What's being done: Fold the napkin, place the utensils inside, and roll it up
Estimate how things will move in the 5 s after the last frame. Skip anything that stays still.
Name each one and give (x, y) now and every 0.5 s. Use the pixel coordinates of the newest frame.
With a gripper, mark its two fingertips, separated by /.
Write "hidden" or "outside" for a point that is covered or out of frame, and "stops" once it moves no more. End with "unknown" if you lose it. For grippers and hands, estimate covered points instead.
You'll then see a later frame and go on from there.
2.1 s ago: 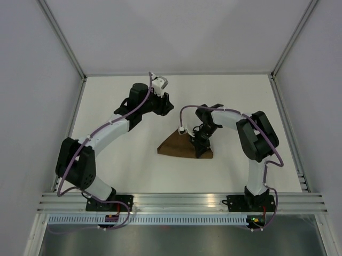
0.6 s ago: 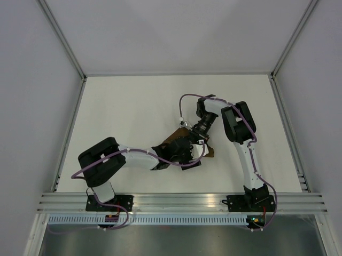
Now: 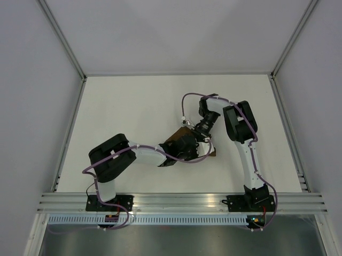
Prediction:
brown napkin: (187, 145) (190, 143) (191, 143) (191, 144) (190, 144) (189, 145) (189, 145) (191, 143) (193, 142) stops
robot's left gripper: (195, 149)/(196, 154) (198, 148)/(199, 152) (199, 147)/(200, 149) (199, 147)/(199, 148) (198, 150)/(198, 151) (197, 149)/(199, 151) (186, 130)/(190, 134) (168, 110)/(176, 115) (180, 130)/(188, 140) (187, 140)/(192, 152) (188, 144)/(190, 149)
robot's right gripper: (200, 153)/(200, 153) (200, 147)/(201, 146) (210, 129)/(212, 125) (209, 147)/(211, 137) (200, 156)/(201, 146) (200, 151)/(201, 147) (200, 150)/(200, 146) (204, 147)/(204, 144) stops

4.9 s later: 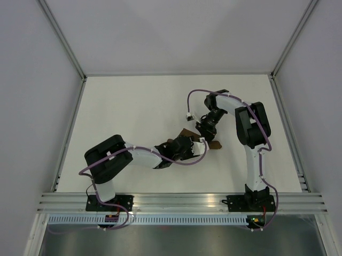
brown napkin: (193, 142) (198, 142) (202, 142) (201, 140) (199, 142) (197, 143) stops
robot's left gripper: (188, 142)/(191, 150) (191, 145)/(191, 147) (198, 144)/(198, 146) (199, 143)/(199, 144) (198, 147)/(199, 148) (198, 147)/(199, 150) (187, 137)/(191, 141) (165, 117)/(174, 121) (161, 116)/(170, 120) (177, 126)/(186, 135) (191, 137)/(196, 149)
robot's right gripper: (204, 146)/(204, 144) (204, 146)/(205, 143) (211, 128)/(213, 123) (211, 145)/(214, 136) (203, 149)/(205, 139) (203, 148)/(204, 144) (199, 147)/(199, 144) (196, 145)/(196, 142) stops

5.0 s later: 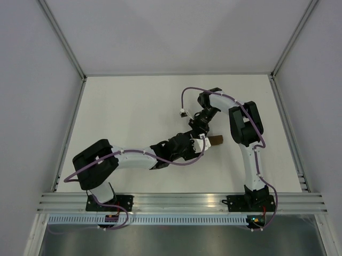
brown napkin: (197, 143) (197, 143) (196, 142) (196, 140) (196, 139) (196, 141) (196, 143) (195, 141) (193, 135) (187, 128) (182, 123)
robot's left gripper: (191, 137)/(196, 149) (190, 137)/(194, 149) (190, 140)/(193, 148) (190, 141)/(192, 148) (191, 142)/(192, 147) (192, 144)/(194, 148) (193, 145)/(194, 149) (189, 140)/(191, 144) (167, 111)/(173, 112) (157, 119)/(164, 118) (163, 122)/(170, 119)
robot's right gripper: (196, 144)/(196, 142) (196, 144)/(196, 142) (195, 143)/(196, 140) (201, 125)/(202, 122) (209, 133)/(211, 126) (204, 148)/(206, 136) (200, 148)/(201, 137) (199, 143)/(199, 139) (195, 139)/(196, 136) (185, 130)/(188, 128) (178, 125)/(182, 123)

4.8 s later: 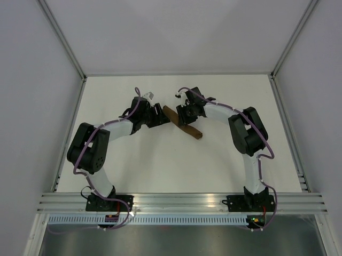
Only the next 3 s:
brown napkin: (183, 123) (180, 124) (178, 124) (176, 123) stops
robot's left gripper: (162, 123)/(169, 120) (165, 117)/(172, 114) (168, 109)/(175, 106) (169, 109)/(176, 106) (166, 104)/(174, 101) (161, 98)/(169, 95) (156, 98)/(165, 95)
robot's right gripper: (180, 125)/(183, 124) (175, 125)/(181, 123) (171, 127)/(178, 125) (174, 127)/(180, 126) (171, 123)/(177, 121) (174, 118)/(181, 117) (192, 105)/(199, 104)

